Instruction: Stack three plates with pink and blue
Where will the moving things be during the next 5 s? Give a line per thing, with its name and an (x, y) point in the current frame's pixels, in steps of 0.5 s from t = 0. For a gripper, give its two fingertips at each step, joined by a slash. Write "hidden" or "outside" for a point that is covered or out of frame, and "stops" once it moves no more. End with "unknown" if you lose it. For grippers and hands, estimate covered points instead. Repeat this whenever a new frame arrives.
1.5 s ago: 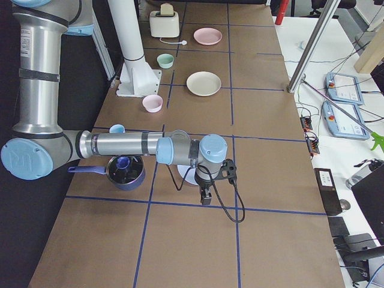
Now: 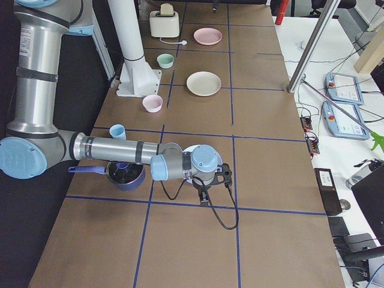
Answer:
pink plate: (208, 37) (208, 37) (208, 37) (208, 37) (210, 42) (220, 50) (213, 67) (206, 79) (204, 83) stops
left gripper: (204, 206)/(204, 203) (204, 206)/(204, 203) (205, 206)/(205, 203) (205, 206)/(205, 203) (205, 206)/(205, 203) (205, 206)/(205, 203) (205, 206)/(205, 203) (205, 206)/(205, 202) (206, 204)/(206, 201) (206, 201)/(206, 198) (205, 198)/(205, 194)
right gripper: (214, 13)/(214, 11) (212, 21)/(212, 20) (210, 30)/(210, 28) (209, 32)/(209, 31) (211, 36)/(211, 34) (218, 43)/(218, 42) (212, 59)/(212, 57) (207, 67)/(207, 65) (208, 66)/(208, 64) (219, 40)/(219, 38) (229, 17)/(229, 15)

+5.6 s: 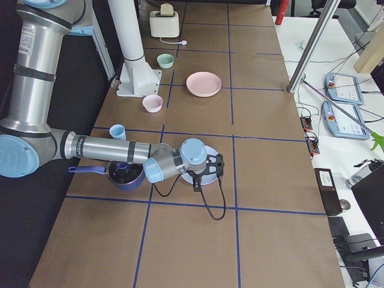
blue plate: (200, 164) (200, 164) (200, 164) (200, 164) (200, 160) (215, 124) (219, 95) (210, 75) (206, 81) (204, 83) (203, 83)
left gripper: (197, 192)/(197, 188) (196, 196)/(196, 191) (198, 196)/(198, 190) (197, 194)/(197, 189) (198, 189)/(199, 185) (213, 147)/(213, 144) (218, 114)/(218, 111) (208, 92)/(208, 89) (203, 94)/(203, 92) (210, 100)/(210, 97) (217, 124)/(217, 120)

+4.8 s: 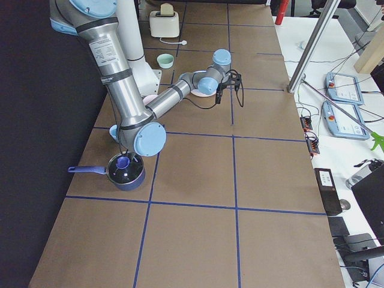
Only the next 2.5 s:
left gripper: (218, 104)/(218, 101) (215, 145)/(215, 141) (213, 185)/(213, 182) (210, 207)/(210, 204) (207, 210)/(207, 206) (207, 209)/(207, 206)

